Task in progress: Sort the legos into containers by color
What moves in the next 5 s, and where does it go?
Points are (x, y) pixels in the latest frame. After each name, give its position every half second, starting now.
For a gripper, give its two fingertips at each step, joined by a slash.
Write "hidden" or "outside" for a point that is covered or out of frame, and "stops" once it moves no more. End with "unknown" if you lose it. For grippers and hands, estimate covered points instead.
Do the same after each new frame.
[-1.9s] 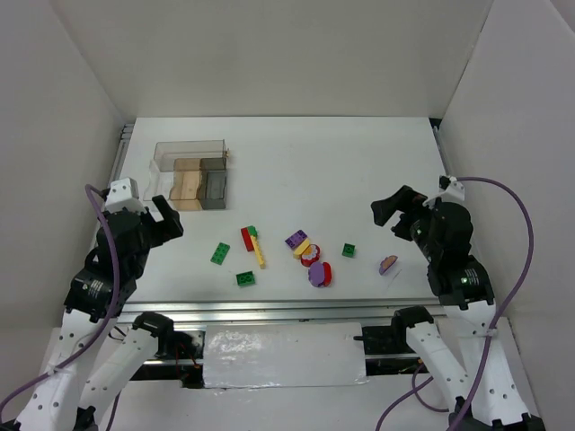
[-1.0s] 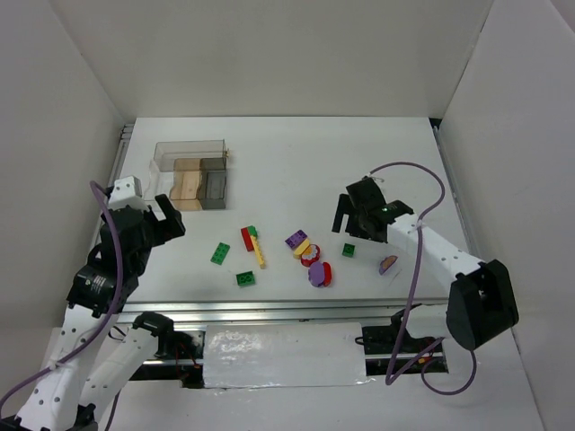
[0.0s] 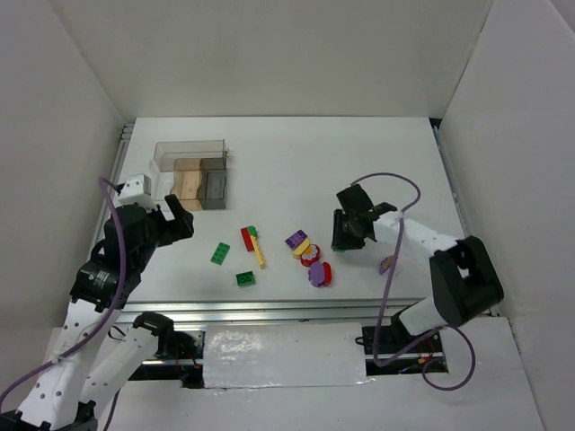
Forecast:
small green square brick: (339, 246) (278, 249) (273, 248) (271, 246) (256, 227) (220, 201) (211, 196) (215, 185) (217, 190) stops
robot's left gripper: (159, 221)/(191, 214) (254, 238)/(266, 231) (270, 246)/(278, 241) (277, 246)/(282, 244) (261, 224)/(267, 222) (212, 194)/(220, 190) (202, 193)/(210, 188) (208, 181)/(215, 177) (191, 193)/(214, 177) (199, 260)/(226, 252) (205, 259)/(230, 254)
robot's right gripper: (333, 246)/(344, 247) (275, 258)/(280, 249) (270, 255)/(275, 244) (273, 254)/(278, 243) (270, 249)/(289, 224) (302, 236)/(329, 220) (318, 238)/(345, 232) (310, 249)/(336, 243) (307, 254)/(333, 246) (303, 259)/(328, 252) (301, 263)/(325, 255)

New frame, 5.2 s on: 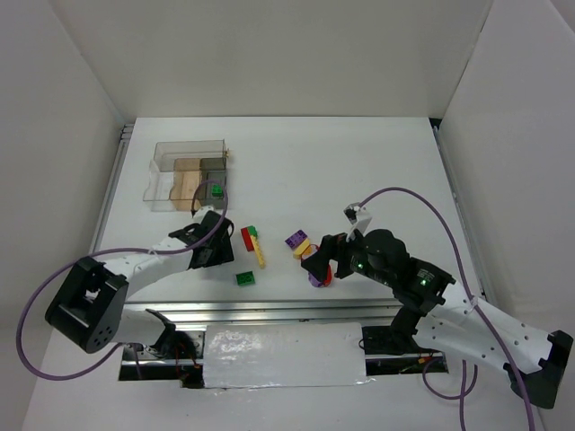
robot's left gripper: (205, 261)/(227, 257) (218, 253)/(222, 252) (207, 218)/(214, 216) (202, 180)/(209, 177) (193, 182)/(219, 173) (226, 230)/(256, 231) (230, 270)/(259, 266) (234, 279)/(252, 276) (224, 252)/(241, 248) (207, 177)/(221, 170) (197, 186)/(221, 176)
robot's right gripper: (302, 262)/(326, 254) (306, 263)/(329, 254) (308, 263)/(331, 253) (303, 263)/(327, 254) (300, 266)/(323, 256) (302, 266)/(325, 256) (300, 268)/(322, 258) (301, 269)/(323, 259) (300, 269)/(323, 258) (294, 268)/(316, 258) (290, 274)/(312, 264)

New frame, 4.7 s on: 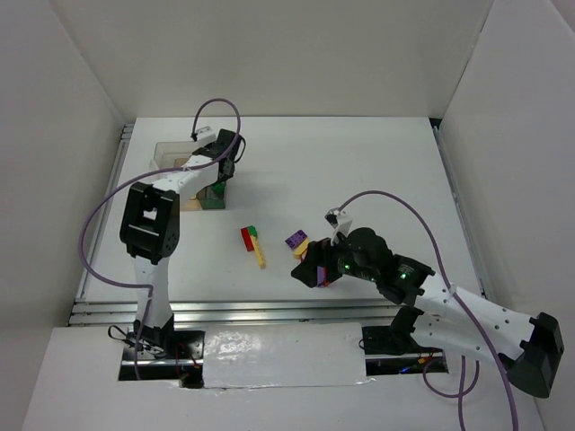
small green square brick: (252, 232) (252, 232) hidden hidden hidden (245, 222) (248, 223) (259, 234) (265, 244) (271, 244) (278, 238)
red rectangular brick: (247, 239) (247, 239) (247, 239) (247, 239) (244, 235) (241, 232) (243, 232) (250, 240) (255, 249) stops
long yellow plate: (258, 252) (258, 252) (258, 252) (258, 252) (257, 248) (254, 247) (253, 250) (259, 263) (263, 274) stops
robot's left gripper: (204, 182)/(217, 176) (192, 182)/(218, 170) (192, 227)/(220, 215) (186, 239)/(215, 229) (195, 244)/(222, 235) (229, 241)/(248, 232) (246, 233)/(253, 231) (259, 244)/(262, 249) (264, 254)/(264, 261) stops
robot's right gripper: (292, 272)/(314, 262) (287, 271)/(311, 262) (251, 254)/(272, 246) (253, 267)/(269, 260) (263, 266)/(267, 264) (257, 262)/(261, 260) (245, 264)/(272, 252) (278, 248)/(289, 231) (266, 249)/(269, 238) (265, 244)/(266, 240) (282, 240)/(282, 234)

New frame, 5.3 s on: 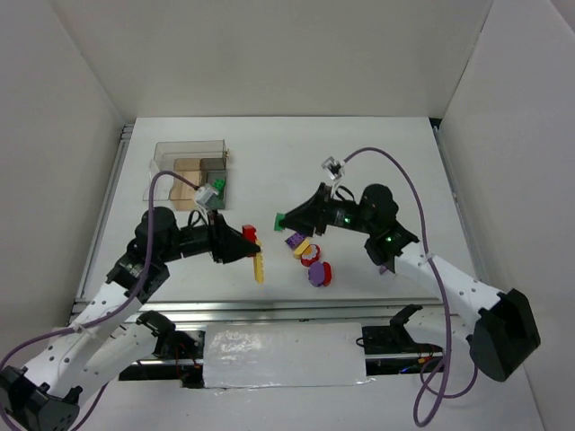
small green square brick: (280, 222) (231, 186) (216, 174) stops
red rectangular brick: (250, 240) (205, 226) (193, 226) (206, 230) (225, 236) (230, 239) (228, 232) (221, 220) hidden (180, 176) (192, 184)
long yellow plate: (258, 261) (215, 246) (204, 244) (218, 249) (238, 258) (244, 261) (254, 252) (292, 232) (309, 231) (306, 238) (303, 244)
robot's left gripper: (255, 242)/(259, 246) (197, 224)/(209, 223) (190, 229)/(202, 228) (206, 226)/(216, 229) (236, 238)/(240, 247) (241, 239)/(243, 248) (241, 234)/(244, 242) (215, 196)/(225, 197) (166, 181)/(177, 175) (172, 177)/(182, 172) (168, 178)/(192, 164)
robot's right gripper: (280, 220)/(283, 216) (228, 175)/(236, 176) (200, 170)/(222, 173) (232, 183)/(241, 177) (252, 273)/(243, 252) (241, 264)/(239, 244) (242, 258)/(241, 249) (291, 228)/(294, 221) (303, 236)/(308, 230) (300, 241)/(305, 235) (299, 244)/(304, 238)

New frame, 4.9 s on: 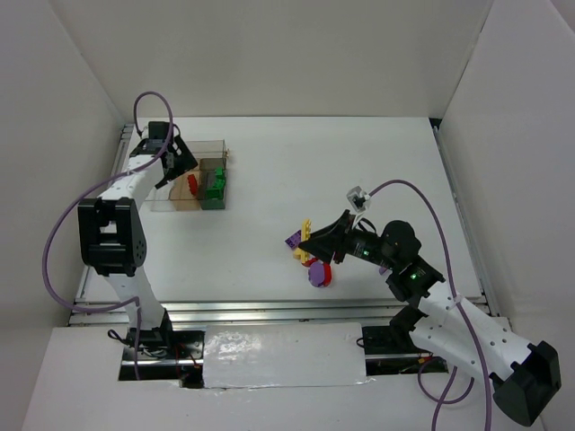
long yellow plate: (305, 241) (296, 253) (291, 257) (285, 250) (270, 206) (171, 172) (164, 172) (164, 181) (164, 187) stops
robot's left gripper: (166, 182)/(189, 167) (256, 192)/(266, 202) (285, 229)/(285, 249) (288, 233)/(289, 242) (273, 197)/(279, 202) (148, 159)/(159, 152) (140, 161)/(152, 155) (135, 165)/(161, 153) (254, 191)/(283, 197) (274, 229)/(296, 241) (280, 229)/(300, 240)
robot's right gripper: (300, 243)/(304, 237) (289, 257)/(290, 251) (285, 262)/(284, 255) (281, 252)/(280, 245) (282, 245)/(289, 230) (296, 237)/(314, 229) (297, 243)/(314, 234) (298, 240)/(316, 231) (320, 230)/(345, 232) (330, 241)/(356, 243) (330, 245)/(355, 246)

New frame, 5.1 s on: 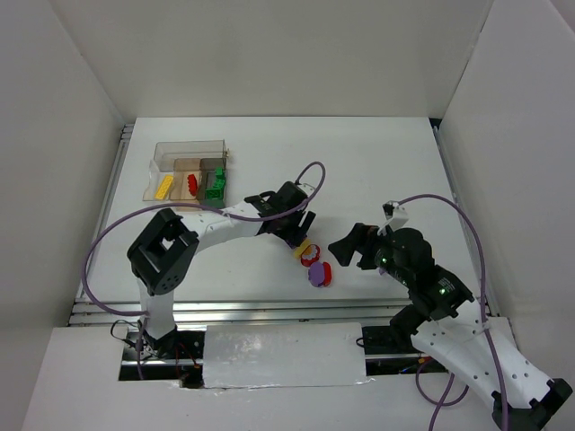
purple rectangular brick: (296, 240) (296, 240) (293, 239) hidden hidden (207, 154) (208, 159) stops
robot's left gripper: (280, 229)/(300, 240) (282, 230)/(300, 241) (285, 233)/(299, 241) (270, 212)/(281, 215) (202, 134)/(213, 130) (188, 146)/(212, 138) (189, 144)/(218, 136) (270, 246)/(298, 255) (244, 252)/(275, 256) (227, 249)/(259, 255) (234, 245)/(265, 251)
robot's right gripper: (330, 245)/(355, 246) (331, 246)/(356, 246) (331, 246)/(356, 246) (330, 247)/(355, 246) (321, 251)/(345, 250) (314, 253)/(338, 252) (319, 247)/(345, 248) (346, 238)/(374, 248) (375, 237)/(399, 258) (374, 249)/(394, 268) (373, 256)/(379, 261)

